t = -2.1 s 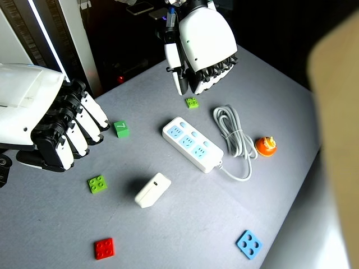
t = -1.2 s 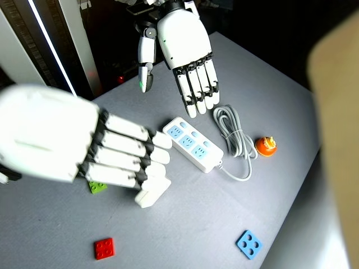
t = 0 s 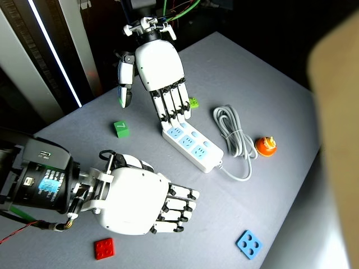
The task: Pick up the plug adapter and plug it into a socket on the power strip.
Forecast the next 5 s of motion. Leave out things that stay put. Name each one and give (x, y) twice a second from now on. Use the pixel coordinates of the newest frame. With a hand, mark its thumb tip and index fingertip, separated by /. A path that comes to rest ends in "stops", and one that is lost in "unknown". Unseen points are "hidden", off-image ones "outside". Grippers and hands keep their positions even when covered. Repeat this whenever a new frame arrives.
white plug adapter: (153, 190) (153, 190) (153, 190) (153, 190) (151, 190) hidden hidden (155, 186) (184, 164) (202, 155) (204, 147)
left robot hand: (153, 171)/(199, 195) (153, 173)/(197, 196) (152, 174)/(195, 196) (151, 178)/(186, 196) (146, 182)/(173, 195) (143, 188)/(170, 198) (144, 185)/(170, 190) (147, 176)/(171, 174) (174, 157)/(198, 152) (190, 154)/(215, 145) (193, 142)/(219, 137)
right robot hand: (124, 107)/(167, 129) (123, 109)/(162, 132) (126, 113)/(166, 137) stops

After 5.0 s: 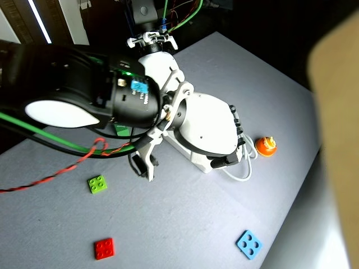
white plug adapter: (204, 147) (201, 173) (204, 156) (207, 143) (205, 146) (203, 149) (202, 150) (200, 152) (201, 151) (202, 150) (204, 149)
left robot hand: (193, 142)/(219, 137) (191, 164)/(219, 164) (194, 148)/(221, 149) (196, 136)/(222, 138) (194, 139)/(220, 140) (193, 142)/(218, 141) (191, 144)/(216, 144) (190, 146)/(215, 146) (191, 145)/(215, 145) (192, 144)/(217, 144) (194, 143)/(218, 143)

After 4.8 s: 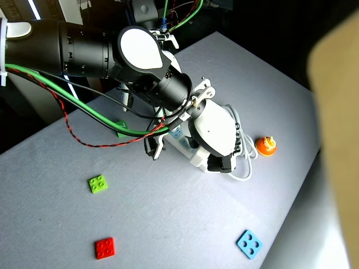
left robot hand: (194, 144)/(218, 143) (194, 142)/(218, 141) (193, 143)/(217, 142) (192, 144)/(216, 143) (192, 144)/(215, 143) (190, 143)/(214, 143) (187, 141)/(215, 144) (184, 138)/(224, 147) (180, 130)/(236, 148) (173, 121)/(232, 144) (152, 117)/(200, 142)
right robot hand: (126, 112)/(165, 135) (126, 112)/(165, 135) (126, 112)/(165, 135) (126, 111)/(165, 135) (126, 111)/(165, 134) (126, 110)/(166, 133) (126, 109)/(166, 133) (125, 108)/(166, 132) (125, 106)/(168, 130) (130, 105)/(176, 129) (145, 103)/(182, 118)

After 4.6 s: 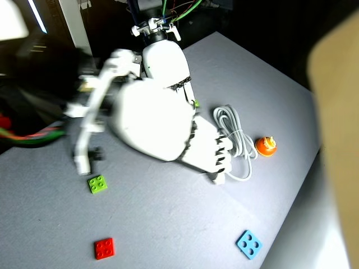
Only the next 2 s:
left robot hand: (171, 119)/(232, 143) (147, 117)/(192, 141) (124, 114)/(153, 139) (109, 114)/(131, 140) (109, 119)/(136, 143)
right robot hand: (131, 105)/(177, 129) (148, 102)/(183, 116) (165, 99)/(189, 102) (175, 96)/(192, 93) (175, 94)/(190, 92)

